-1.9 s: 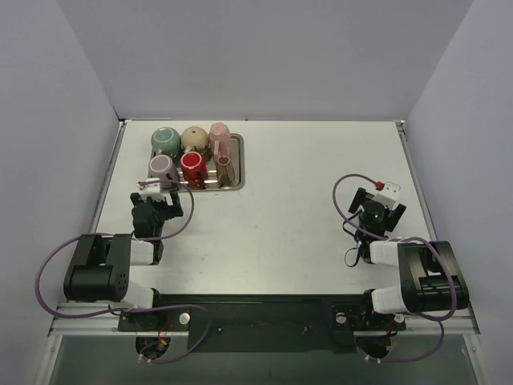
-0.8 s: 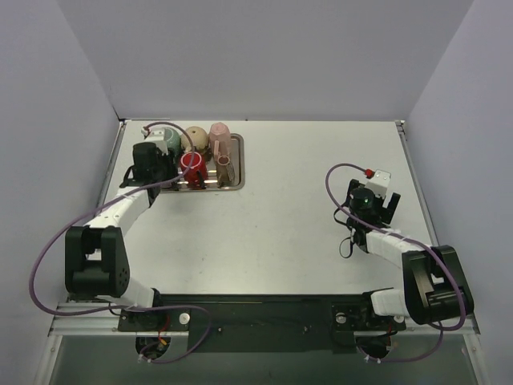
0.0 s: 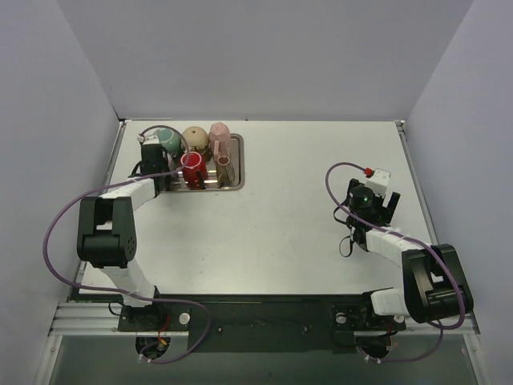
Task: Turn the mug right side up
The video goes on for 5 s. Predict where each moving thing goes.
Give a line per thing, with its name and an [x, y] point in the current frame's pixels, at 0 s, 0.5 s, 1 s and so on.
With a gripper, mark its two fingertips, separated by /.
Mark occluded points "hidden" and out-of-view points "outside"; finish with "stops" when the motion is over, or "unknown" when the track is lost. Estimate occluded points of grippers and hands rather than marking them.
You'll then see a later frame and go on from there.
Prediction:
mauve mug: [163, 168] [163, 149] [204, 155] [254, 168] [312, 205] [338, 226] [338, 226] [338, 226] hidden hidden [338, 226]
red mug: [193, 168] [193, 168] [193, 168] [193, 168] [193, 168] [193, 168] [196, 165] [194, 164] [209, 164] [232, 164] [276, 186]
robot's left gripper: [163, 178]/[164, 177] [159, 163]/[161, 162] [208, 174]/[210, 174] [210, 184]/[224, 186] [176, 177]/[198, 176] [184, 177]/[204, 175] [189, 173]/[198, 172] [185, 176]/[188, 176] [205, 165]/[208, 166] [224, 186]/[226, 187] [200, 175]/[222, 182]
robot's right gripper: [361, 196]/[387, 205] [308, 181]/[337, 180] [221, 170]/[235, 166] [234, 174]/[235, 174] [322, 208]/[323, 208] [322, 227]/[329, 227] [324, 222]/[339, 222] [315, 220]/[332, 217] [246, 200]/[265, 193] [232, 176]/[240, 173] [268, 184]/[268, 184]

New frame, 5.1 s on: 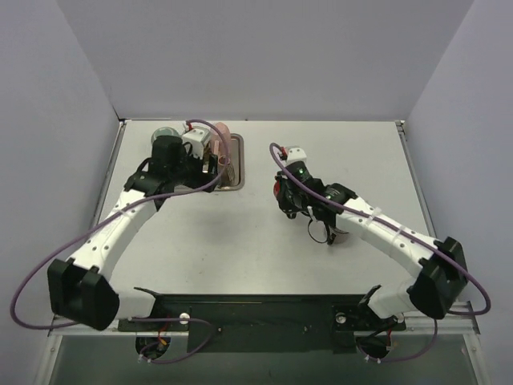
red mug: [287, 192] [297, 212] [301, 221] stops
small brown mug: [225, 169] [225, 169] [232, 169] [243, 169] [253, 169] [261, 184] [267, 208] [271, 224] stops
robot's left gripper: [198, 173]/[220, 181] [205, 178]/[221, 186] [217, 175]/[222, 177] [223, 178]/[223, 178] [243, 172]/[243, 172] [250, 184]/[255, 191] [174, 160]/[197, 167] [151, 148]/[170, 152] [154, 151]/[167, 155] [143, 146]/[158, 150] [159, 154]/[161, 155]
robot's right gripper: [278, 198]/[279, 198] [290, 226]/[292, 225] [288, 219]/[300, 217] [289, 215]/[310, 210] [265, 183]/[282, 179] [255, 174]/[255, 174] [257, 199]/[257, 198] [264, 231]/[265, 230] [260, 232]/[271, 227] [260, 227]/[275, 220] [263, 225]/[278, 217]

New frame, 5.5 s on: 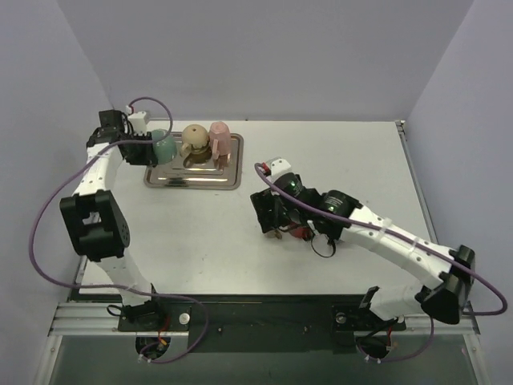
green mug: [162, 148] [214, 156] [262, 163] [298, 170] [373, 194] [355, 195] [347, 196] stops
beige round mug: [195, 139] [195, 139] [195, 139] [195, 139] [195, 139] [195, 139] [196, 139] [186, 141] [208, 144] [242, 155] [294, 160]
robot's left gripper: [153, 162]/[158, 162] [219, 168]/[222, 171] [246, 194]/[248, 197] [211, 167]/[230, 181] [177, 163]/[199, 170] [173, 143]/[193, 151] [178, 144]/[190, 150] [183, 152]/[185, 153] [177, 143]/[180, 144] [225, 180]/[227, 183] [196, 166]/[216, 174]
robot's right gripper: [260, 219]/[283, 208] [222, 187]/[240, 180] [239, 180]/[245, 175] [283, 163]/[284, 163] [356, 190]/[357, 190] [331, 197]/[332, 197] [318, 193]/[336, 194] [318, 187]/[340, 186] [253, 188]/[274, 179] [232, 169]/[239, 163] [285, 147]/[286, 147]

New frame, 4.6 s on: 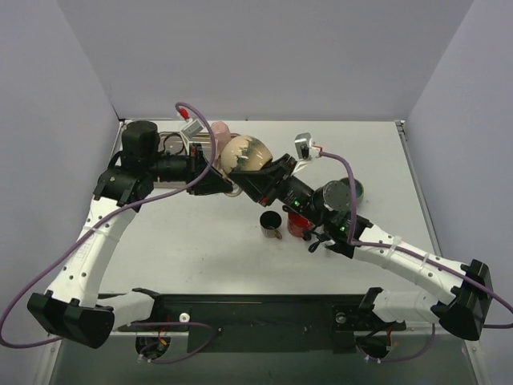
beige round mug: [245, 158] [304, 160] [315, 185] [314, 185] [314, 185] [314, 185] [314, 185] hidden [314, 185] stops
pink mug: [220, 140] [220, 140] [220, 140] [221, 140] [220, 140] [222, 143] [244, 153] [246, 159] [248, 157] [255, 164] [268, 175]
robot's left gripper: [232, 185]/[233, 188] [187, 163]/[209, 171] [187, 157]/[209, 165] [198, 142]/[219, 149] [213, 148]/[215, 149] [214, 145]/[217, 145] [237, 174]/[238, 176] [233, 171]/[234, 173] [240, 174]/[241, 176] [235, 180]/[243, 191] [173, 178]/[196, 184]
robot's right gripper: [232, 171]/[232, 171] [295, 149]/[296, 150] [300, 187]/[301, 187] [294, 186]/[308, 187] [297, 182]/[316, 181] [273, 177]/[296, 170] [254, 180]/[266, 170] [264, 198]/[277, 183] [236, 195]/[250, 178] [252, 164]/[253, 163] [256, 158]/[256, 158]

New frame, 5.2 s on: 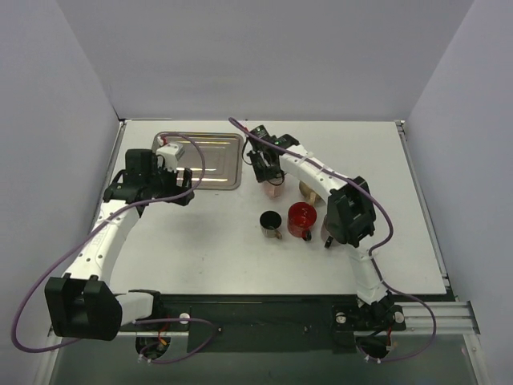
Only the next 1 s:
robot's left gripper: [171, 189]/[194, 196] [171, 193]/[194, 199] [153, 199]/[179, 197]
robot's right gripper: [261, 180]/[261, 180] [255, 177]/[278, 171] [320, 184]/[349, 182]

